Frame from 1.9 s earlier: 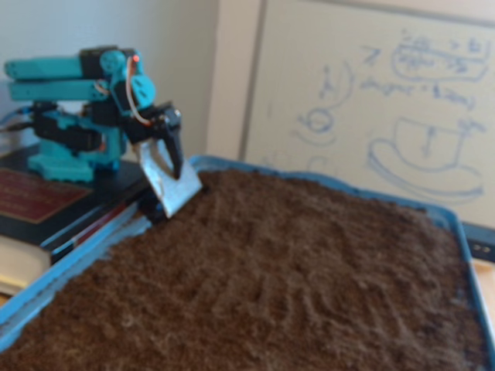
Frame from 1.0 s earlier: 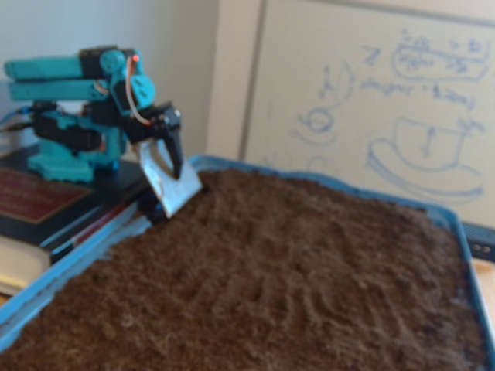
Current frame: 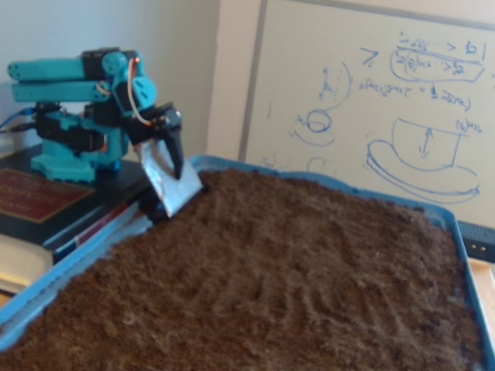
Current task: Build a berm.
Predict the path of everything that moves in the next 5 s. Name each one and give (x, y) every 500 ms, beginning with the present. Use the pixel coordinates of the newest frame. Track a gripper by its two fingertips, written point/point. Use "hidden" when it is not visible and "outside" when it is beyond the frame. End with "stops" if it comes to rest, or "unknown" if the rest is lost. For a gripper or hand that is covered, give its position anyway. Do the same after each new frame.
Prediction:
silver scoop blade: (168, 177) (168, 177) (167, 170) (156, 167) (156, 163) (170, 168) (178, 179) (180, 186) (183, 194) (190, 197) (221, 187)
black robot gripper: (179, 180)/(169, 182) (178, 180)/(168, 182) (177, 173)/(167, 176) (163, 173)/(154, 172) (161, 170)/(152, 167) (175, 175)/(166, 173) (183, 186)/(174, 184) (185, 195)/(176, 193) (187, 204)/(179, 201) (195, 209)/(186, 206) (230, 201)/(220, 199)

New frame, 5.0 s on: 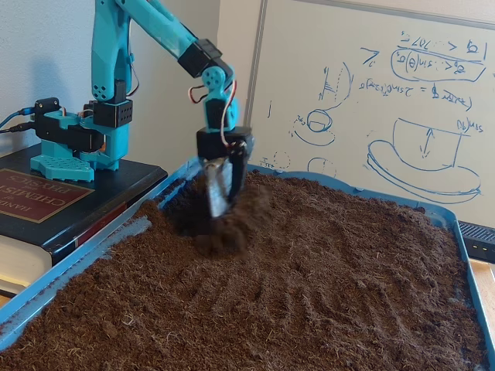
silver scoop blade: (221, 187) (220, 173) (217, 162) (211, 157) (216, 166) (203, 155) (195, 149) (195, 157) (196, 164) (203, 167) (211, 171)
black robot gripper: (230, 201)/(220, 199) (228, 182)/(218, 181) (223, 168)/(214, 168) (216, 162)/(208, 161) (221, 172)/(212, 170) (208, 161)/(200, 159) (200, 155)/(192, 153) (201, 163)/(193, 162) (201, 170)/(193, 168) (208, 174)/(200, 172) (215, 178)/(208, 175)

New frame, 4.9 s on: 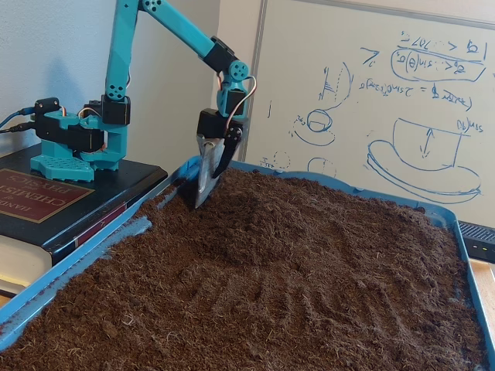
silver scoop blade: (210, 170) (218, 173) (227, 176) (236, 179) (246, 179) (251, 182) (219, 174) (187, 166) (169, 166) (159, 170) (152, 177)
black robot gripper: (213, 178)/(206, 175) (223, 180)/(215, 178) (232, 183)/(224, 180) (241, 185)/(233, 183) (254, 184)/(245, 182) (259, 186)/(250, 185) (225, 179)/(216, 177) (191, 171)/(183, 169) (174, 174)/(166, 171) (164, 180)/(157, 176) (157, 187)/(150, 182)

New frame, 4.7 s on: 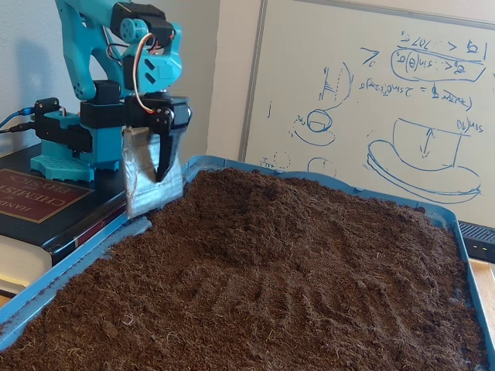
silver scoop blade: (154, 171) (150, 181) (146, 191) (142, 201) (149, 213) (152, 224) (156, 226) (163, 220) (161, 222) (165, 225) (182, 227)
black robot gripper: (159, 182)/(152, 177) (155, 190)/(148, 186) (152, 199)/(144, 195) (148, 207)/(140, 204) (156, 220)/(147, 217) (159, 237)/(150, 233) (163, 240)/(155, 235) (169, 236)/(160, 232) (167, 236)/(159, 232) (172, 238)/(163, 234) (190, 239)/(179, 235)

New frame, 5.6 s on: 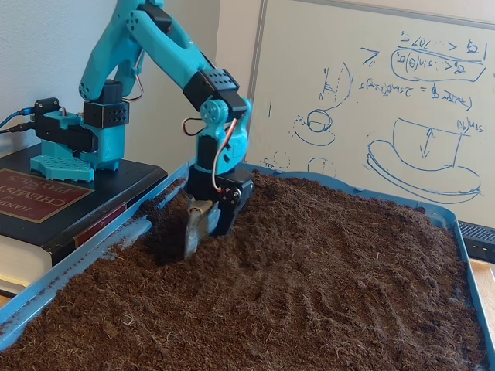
silver scoop blade: (202, 230) (213, 232) (219, 231) (248, 228) (289, 222) (291, 190) (335, 189) (356, 230) (366, 255) (367, 266) (353, 261)
black robot gripper: (212, 240)/(200, 236) (223, 243)/(211, 239) (231, 243)/(217, 240) (261, 237)/(247, 236) (303, 225)/(290, 229) (304, 198)/(292, 199) (348, 197)/(337, 198) (369, 233)/(356, 236) (376, 256)/(364, 259) (378, 266)/(365, 270) (364, 263)/(351, 266)

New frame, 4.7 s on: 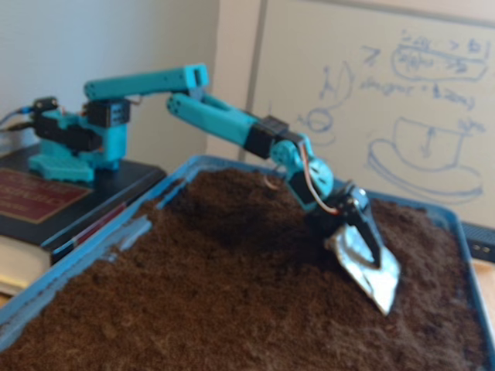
silver scoop blade: (367, 267) (343, 257) (335, 256) (333, 256) (322, 253) (279, 248) (252, 237) (286, 228) (333, 220) (357, 220) (356, 227)
black robot gripper: (377, 267)/(365, 271) (354, 260)/(342, 264) (347, 262)/(335, 264) (345, 264)/(333, 265) (333, 262)/(321, 262) (290, 256)/(278, 256) (263, 244)/(252, 244) (297, 233)/(285, 234) (344, 222)/(332, 225) (367, 221)/(355, 224) (367, 229)/(355, 231)

